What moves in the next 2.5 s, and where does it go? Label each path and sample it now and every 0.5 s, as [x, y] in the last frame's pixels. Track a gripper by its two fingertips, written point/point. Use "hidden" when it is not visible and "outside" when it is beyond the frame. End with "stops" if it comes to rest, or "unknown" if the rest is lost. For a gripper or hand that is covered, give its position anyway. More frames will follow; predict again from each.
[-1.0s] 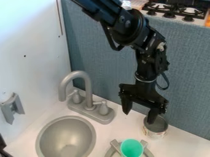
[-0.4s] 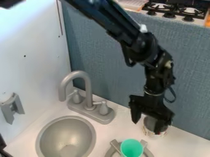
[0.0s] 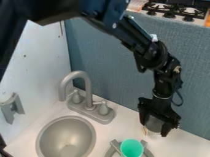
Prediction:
small tin can: [155, 127] [155, 127] [155, 127] [151, 127] [128, 127] [117, 127]
black robot gripper: [143, 125]/[163, 136] [146, 126]/[165, 138] [148, 127]/[167, 139] [145, 128]/[163, 141] [121, 128]/[138, 140] [111, 126]/[129, 137]

